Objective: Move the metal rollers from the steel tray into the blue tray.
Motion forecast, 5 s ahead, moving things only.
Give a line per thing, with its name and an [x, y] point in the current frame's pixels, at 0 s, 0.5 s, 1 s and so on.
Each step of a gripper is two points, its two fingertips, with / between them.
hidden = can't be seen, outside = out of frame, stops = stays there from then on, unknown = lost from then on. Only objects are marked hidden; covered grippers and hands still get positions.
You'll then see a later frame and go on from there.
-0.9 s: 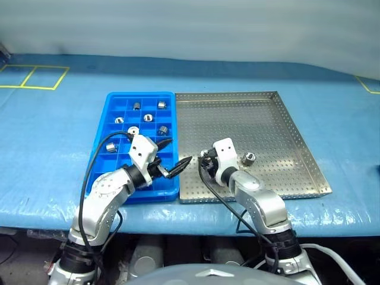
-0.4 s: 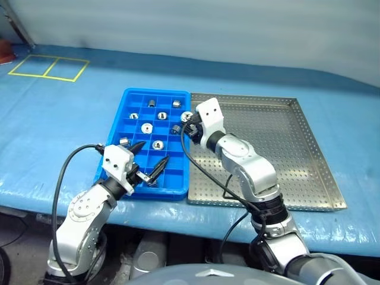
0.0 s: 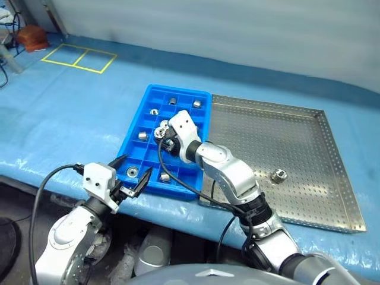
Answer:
metal roller: [160, 134] [164, 143] [172, 145] [172, 151] [153, 158] [123, 167] [117, 170] [114, 172] [112, 174] hidden hidden
metal roller: [278, 176] [295, 189] [300, 194] [297, 191] [277, 177] [244, 159] [237, 155] [233, 154] [229, 152] [202, 146] [174, 141]
left gripper: [127, 154]/[152, 167] [130, 154]/[155, 167] [134, 152]/[159, 165] [146, 147]/[170, 162] [176, 137]/[195, 156] [211, 128]/[226, 149] [220, 134]/[233, 151] [226, 142]/[235, 154] [228, 146]/[234, 156] [199, 142]/[208, 151] [171, 137]/[181, 146]
right gripper: [156, 139]/[166, 131] [159, 148]/[170, 141] [167, 150]/[177, 143] [172, 149]/[191, 134] [198, 152]/[222, 139] [228, 167]/[257, 160] [231, 173]/[261, 167] [230, 178]/[260, 171] [226, 179]/[256, 173] [211, 173]/[237, 163] [195, 167]/[219, 153]

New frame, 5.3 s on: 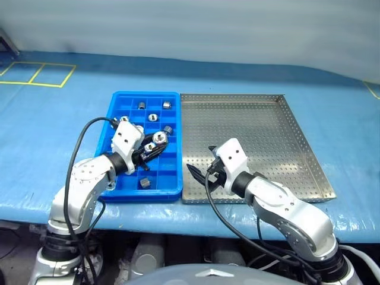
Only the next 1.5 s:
metal roller: [159, 138] [164, 153] [169, 160] [169, 162]
left gripper: [156, 134]/[167, 144] [160, 149]/[171, 158] [164, 149]/[178, 164] [159, 141]/[177, 158]
right gripper: [186, 164]/[208, 147] [186, 166]/[207, 150] [190, 168]/[212, 153] [209, 165]/[233, 153]

